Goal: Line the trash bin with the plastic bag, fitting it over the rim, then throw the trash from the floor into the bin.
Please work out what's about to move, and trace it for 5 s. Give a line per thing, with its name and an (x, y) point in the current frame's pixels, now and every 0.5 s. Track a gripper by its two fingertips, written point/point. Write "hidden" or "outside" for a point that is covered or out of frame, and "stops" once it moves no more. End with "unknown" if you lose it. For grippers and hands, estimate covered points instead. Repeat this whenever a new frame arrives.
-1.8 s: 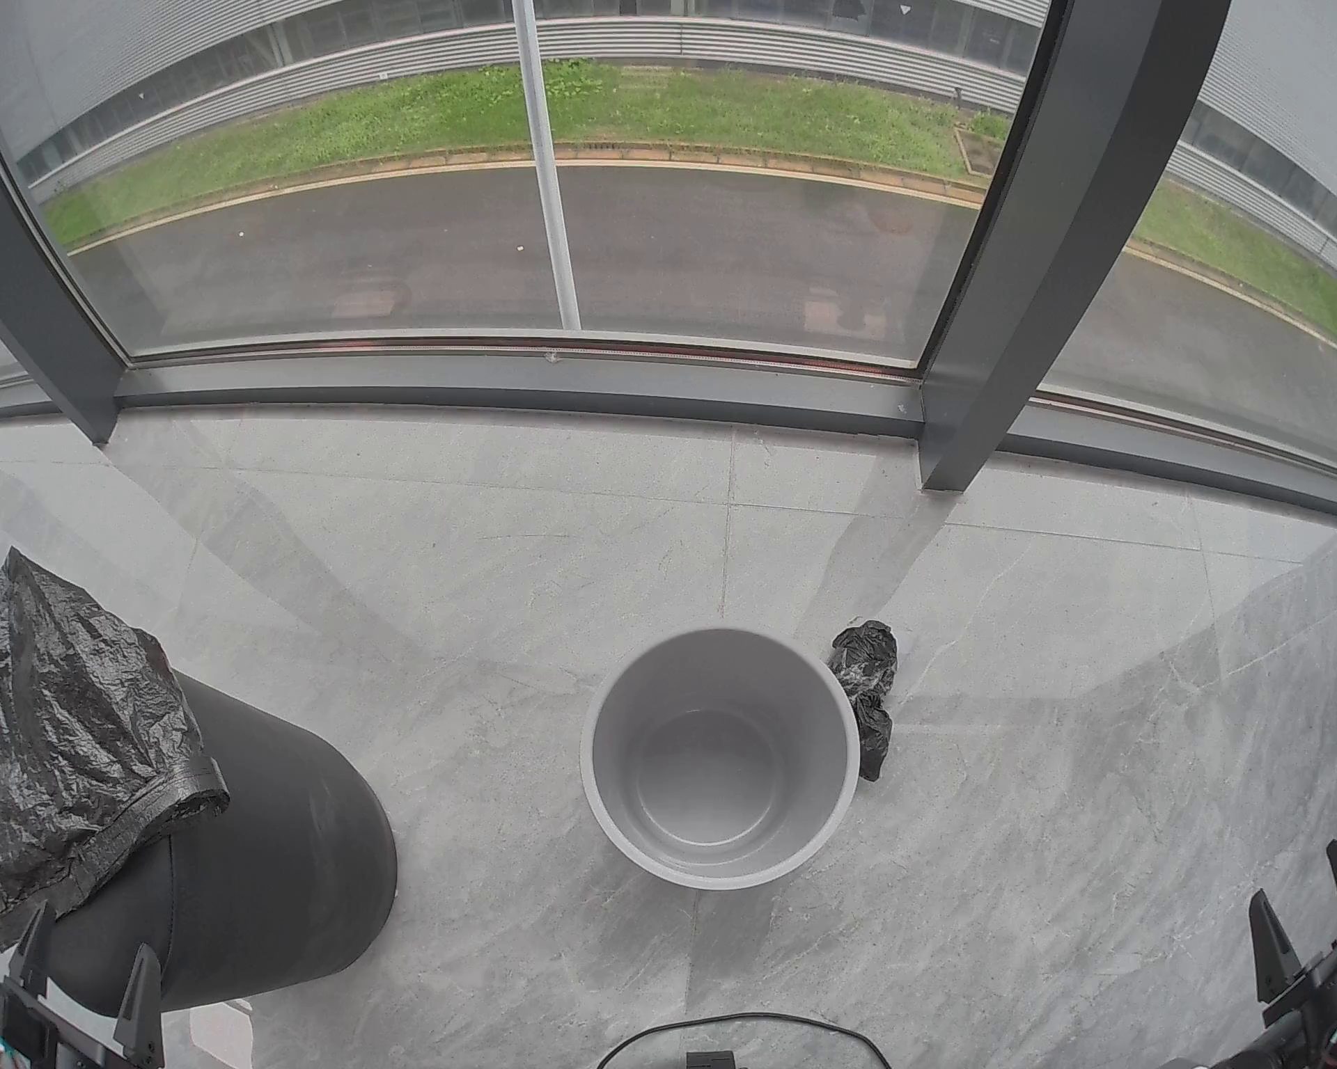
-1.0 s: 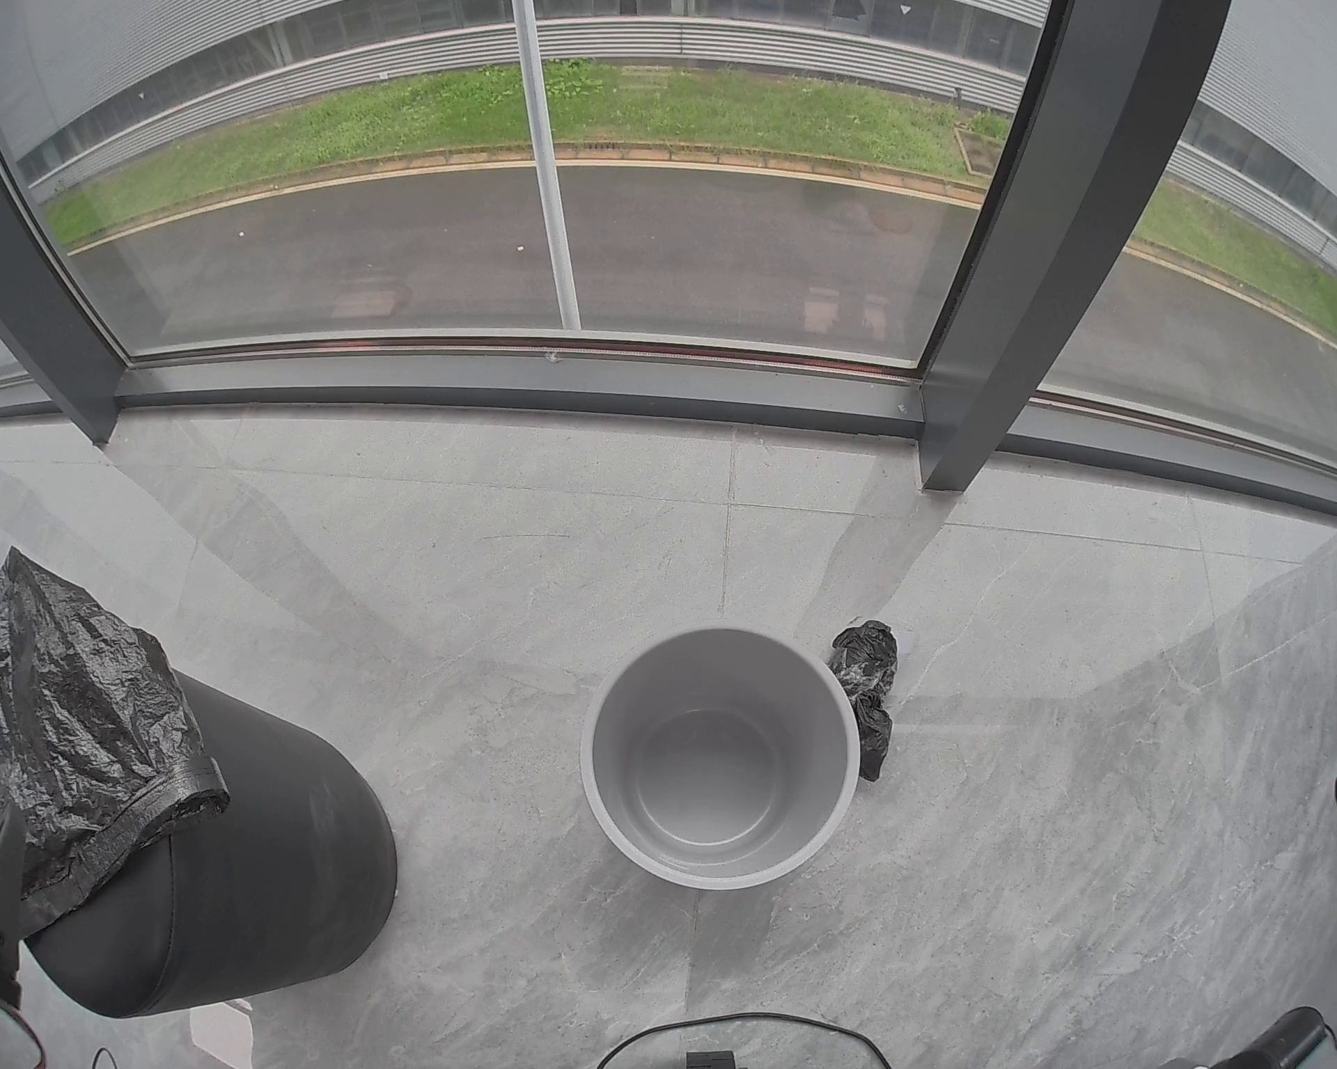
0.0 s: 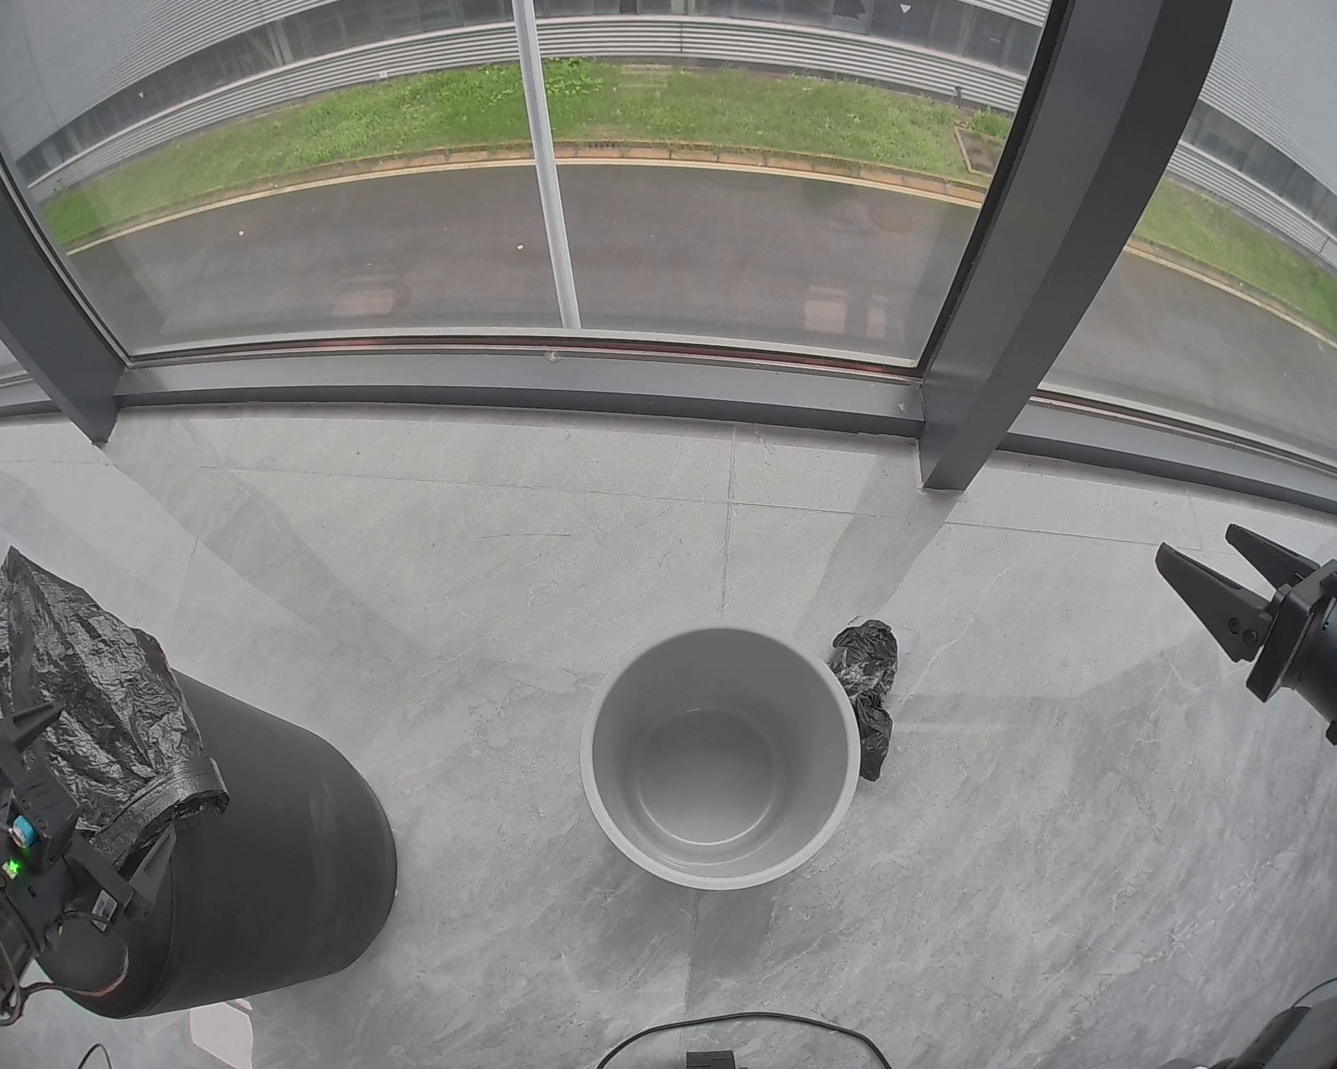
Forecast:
black plastic bin bag: (88, 741) (88, 741) (87, 740) (81, 730) (76, 670) (191, 583) (342, 524) (469, 484) (569, 447) (547, 421) (523, 403)
robot's left gripper: (67, 714)/(170, 830) (97, 684)/(194, 790) (109, 695)/(201, 799) (139, 703)/(164, 727) (121, 501)/(126, 502) (287, 359)/(291, 355) (463, 330)/(465, 323) (539, 390)/(541, 383) (540, 319)/(542, 311) (517, 271)/(518, 261) (486, 247)/(486, 236)
robot's right gripper: (1169, 551)/(1233, 533) (1157, 561)/(1223, 542) (1149, 572)/(1216, 552) (1146, 575)/(1214, 554) (1129, 581)/(1200, 556) (859, 599)/(965, 539) (573, 778)/(714, 670) (574, 832)/(709, 728) (607, 852)/(729, 760) (595, 811)/(723, 736) (583, 771)/(715, 706)

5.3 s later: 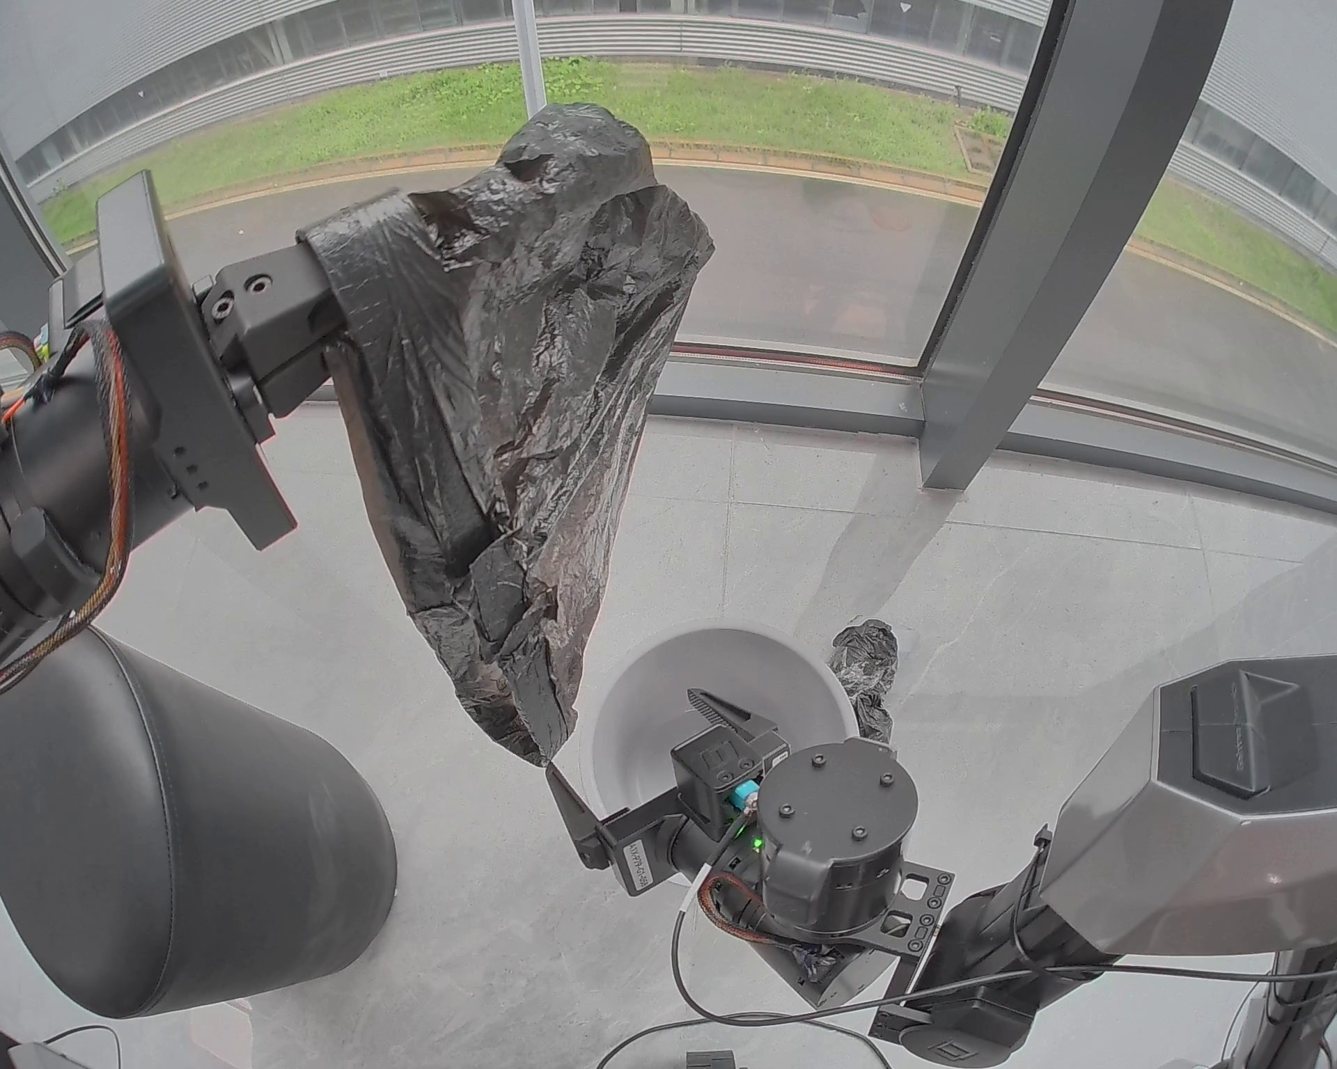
black plastic bin bag: (512, 397) (524, 413) (511, 411) (498, 408) (489, 413) (502, 465) (539, 562) (631, 704) (733, 769) (739, 794) (746, 818)
robot's left gripper: (480, 243)/(480, 231) (482, 246)/(483, 235) (476, 243)/(476, 232) (466, 245)/(465, 233) (457, 239)/(456, 227) (447, 243)/(446, 231) (482, 457)/(483, 450) (524, 651)/(528, 650) (594, 832)/(599, 832) (640, 938)/(644, 938) (623, 884)/(626, 883)
robot's right gripper: (558, 766)/(691, 697) (535, 793)/(668, 720) (554, 763)/(689, 696) (571, 714)/(711, 653) (574, 724)/(704, 667) (642, 698)/(647, 695) (761, 685)/(766, 682) (849, 713)/(853, 710) (981, 730)/(985, 726) (1004, 766)/(1007, 762) (871, 725)/(874, 722)

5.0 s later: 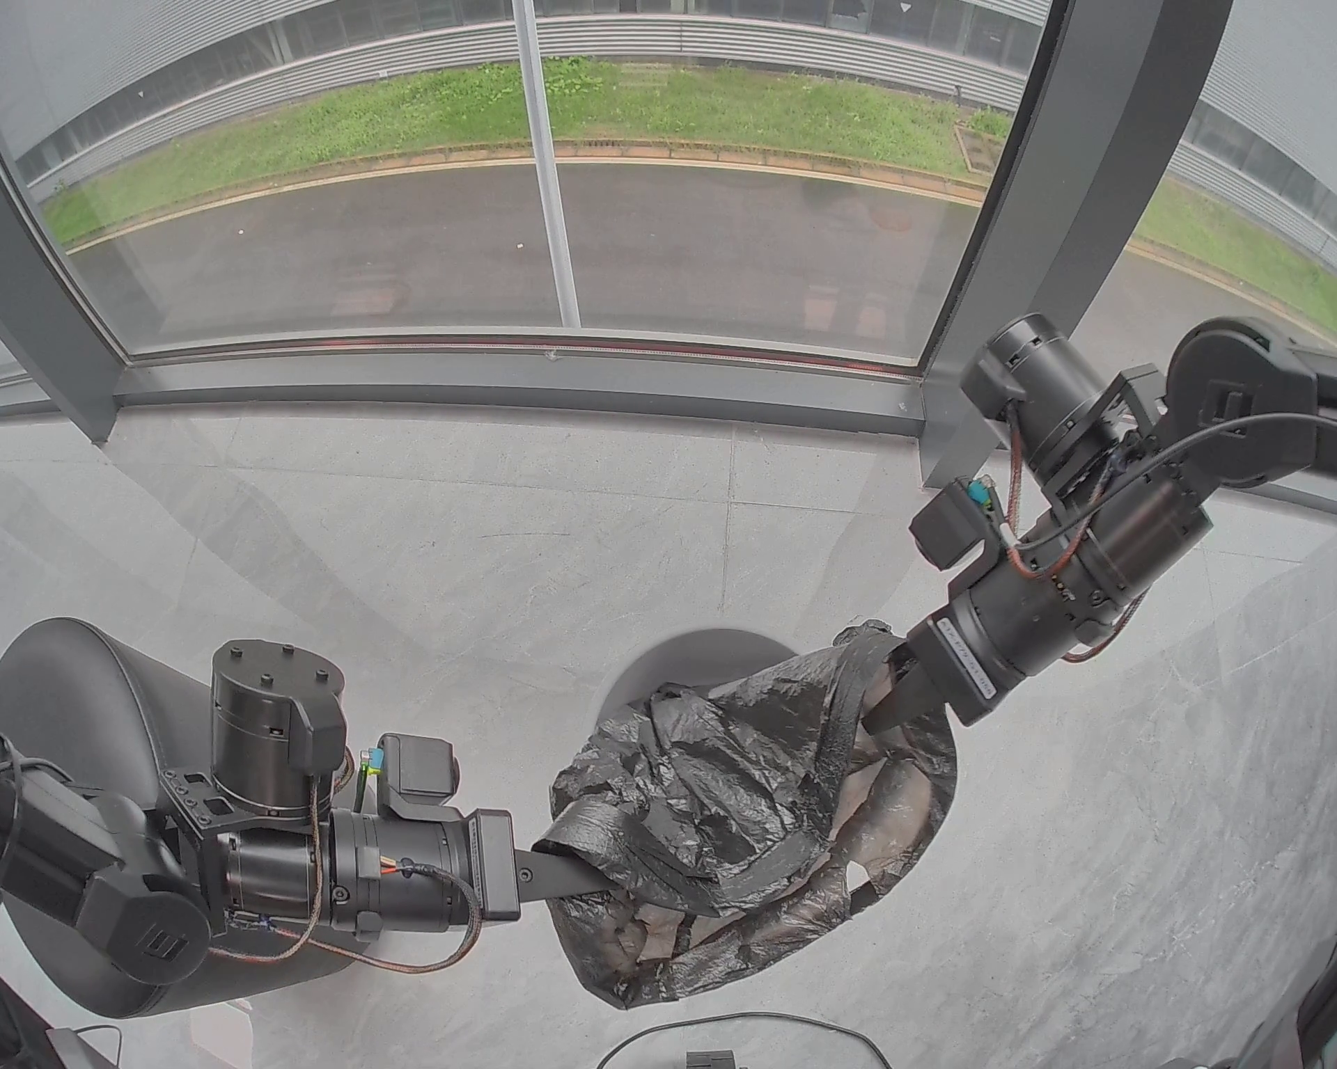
black plastic bin bag: (746, 818) (710, 806) (710, 802) (721, 814) (719, 813) (714, 809) (708, 804) (702, 801) (696, 801) stops
robot's left gripper: (623, 884)/(626, 883) (607, 816)/(609, 815) (609, 802)/(611, 800) (612, 826)/(615, 824) (616, 810)/(619, 808) (617, 805)/(619, 804) (616, 786)/(619, 784) (615, 753)/(617, 750) stops
robot's right gripper: (871, 725)/(874, 722) (812, 738)/(816, 736) (809, 747)/(812, 746) (840, 790)/(843, 788) (844, 800)/(849, 797) (831, 826)/(905, 786) (819, 798)/(902, 726) (753, 821)/(828, 728) (752, 859)/(821, 765) (727, 834)/(797, 741) (766, 779)/(772, 771)

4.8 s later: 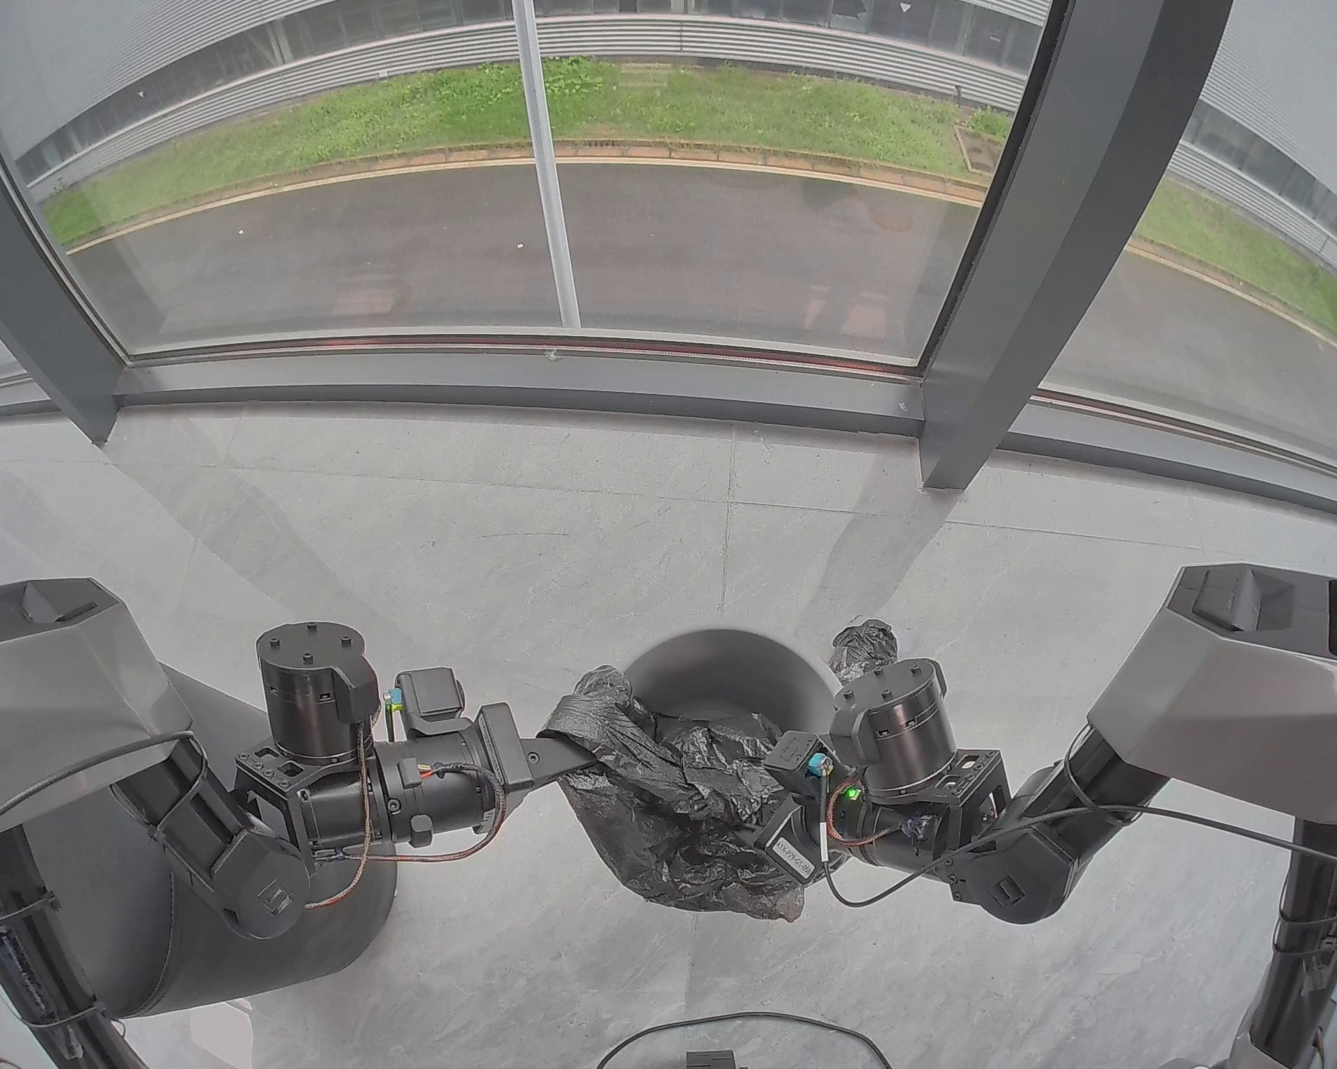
black plastic bin bag: (687, 800) (691, 798) (703, 766) (714, 744) (723, 736) stops
robot's left gripper: (613, 753)/(615, 751) (608, 757)/(610, 756) (560, 712)/(564, 712) (573, 680)/(577, 680) (581, 672)/(585, 672) (572, 673)/(576, 673) (556, 679)/(596, 680) (537, 661)/(631, 665) (530, 621)/(625, 623) (526, 614)/(623, 615) (566, 639)/(667, 657)
robot's right gripper: (732, 819)/(784, 751) (783, 752)/(786, 749) (785, 690)/(788, 686) (821, 613)/(825, 611) (819, 602)/(823, 599) (807, 598)/(811, 596) stops

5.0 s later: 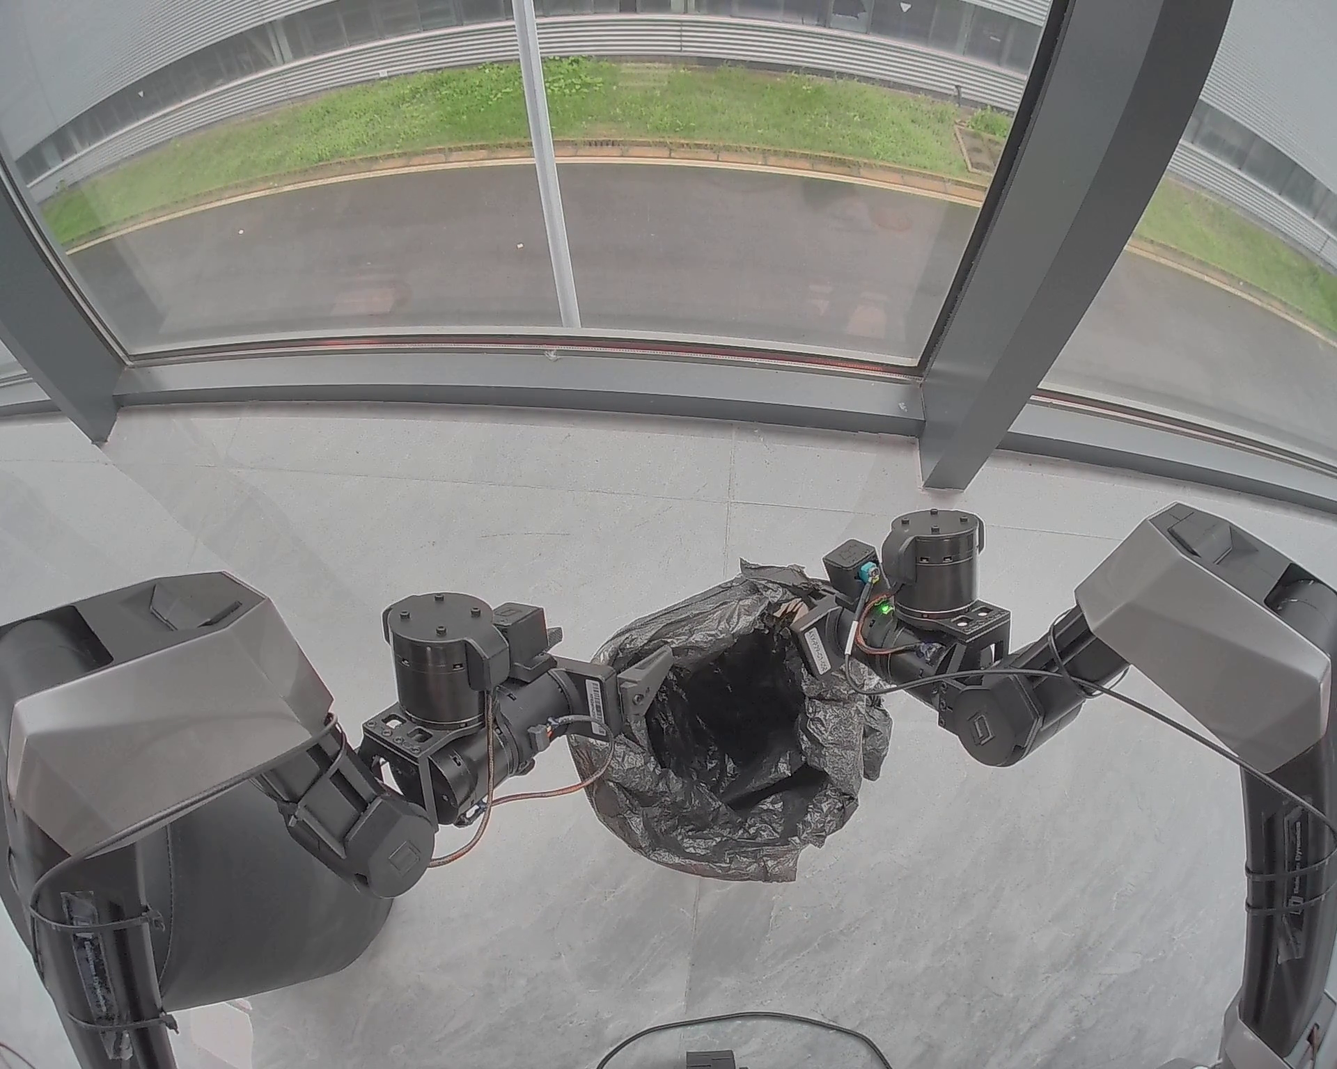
black plastic bin bag: (721, 727) (721, 727) (727, 727) (718, 728) (710, 730) (707, 732) (705, 734) (712, 727) (731, 707) (750, 687) (741, 711)
gray round trash bin: (723, 735) (723, 735) (723, 735) (719, 736) (715, 737) (712, 738) (708, 739) (713, 732) (732, 714) (750, 695) (741, 715)
robot's left gripper: (566, 639)/(667, 657) (559, 636)/(658, 658) (527, 622)/(622, 639) (527, 626)/(621, 642) (500, 635)/(591, 629) (467, 689)/(558, 678) (554, 809)/(654, 819) (528, 785)/(626, 790) (464, 730)/(555, 723) (453, 727)/(543, 718) (453, 731)/(542, 722)
robot's right gripper: (804, 590)/(808, 587) (804, 591)/(808, 588) (803, 591)/(806, 588) (764, 603)/(849, 548) (769, 607)/(856, 554) (724, 652)/(818, 594) (724, 671)/(818, 614) (785, 635)/(879, 605) (804, 616)/(893, 626) (796, 582)/(884, 611) (754, 643)/(850, 673)

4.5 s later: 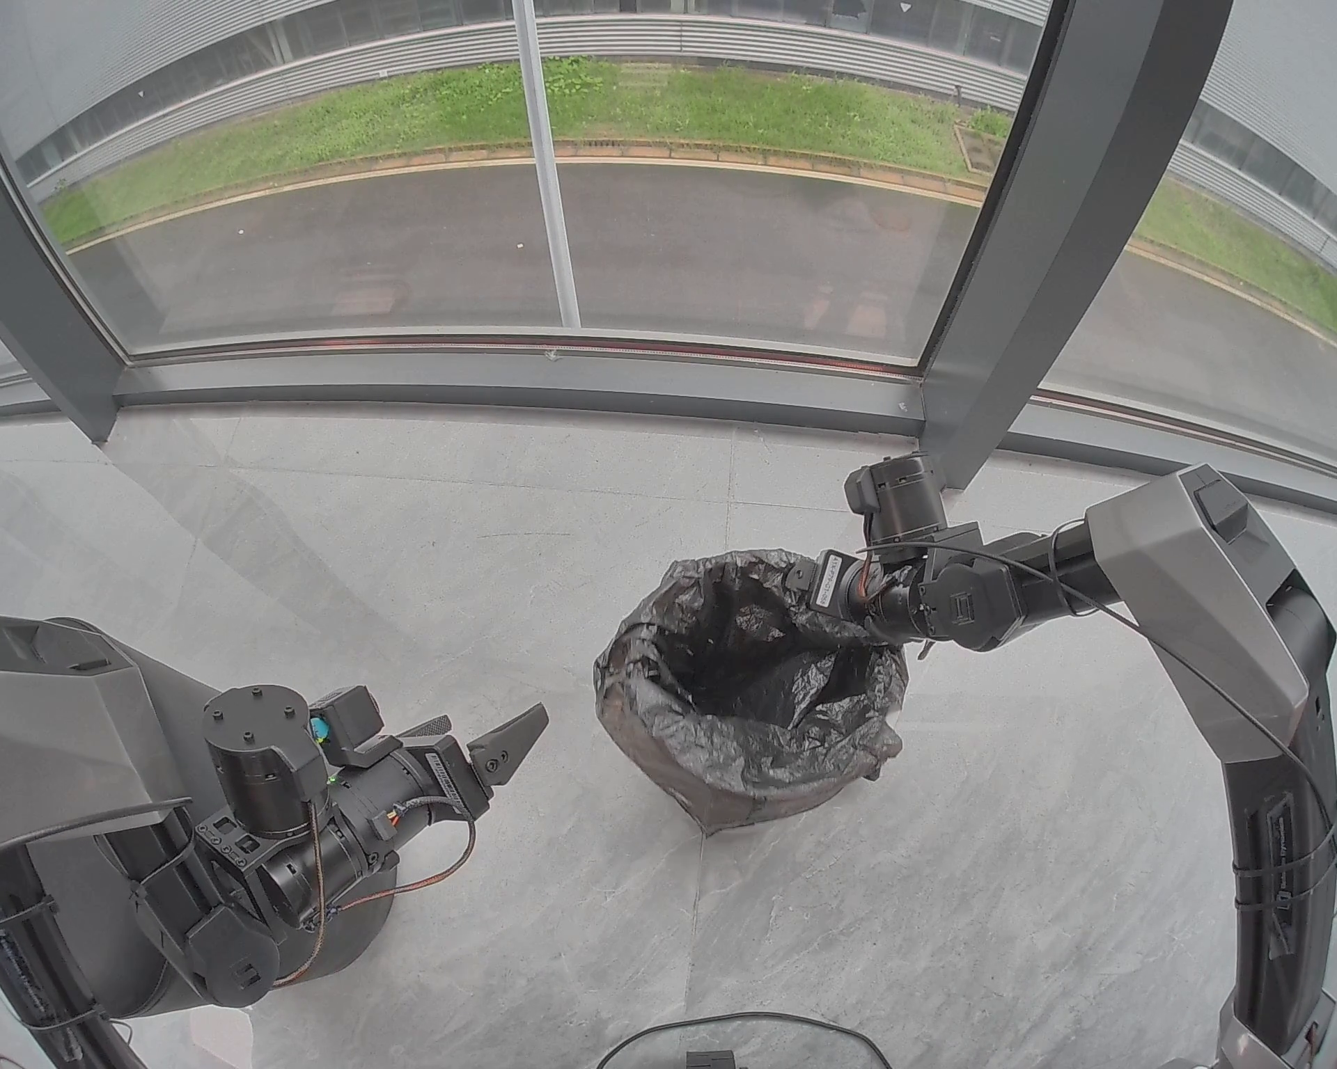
black plastic bin bag: (750, 687) (741, 711) (732, 734) (723, 758) stops
gray round trash bin: (750, 695) (741, 715) (732, 736) (723, 756) stops
robot's right gripper: (796, 582)/(884, 611) (754, 643)/(850, 673) (782, 646)/(875, 684) (838, 587)/(919, 635) (845, 585)/(922, 623) (844, 602)/(920, 637) (835, 622)/(911, 654) (834, 644)/(908, 674) (833, 659)/(907, 688) stops

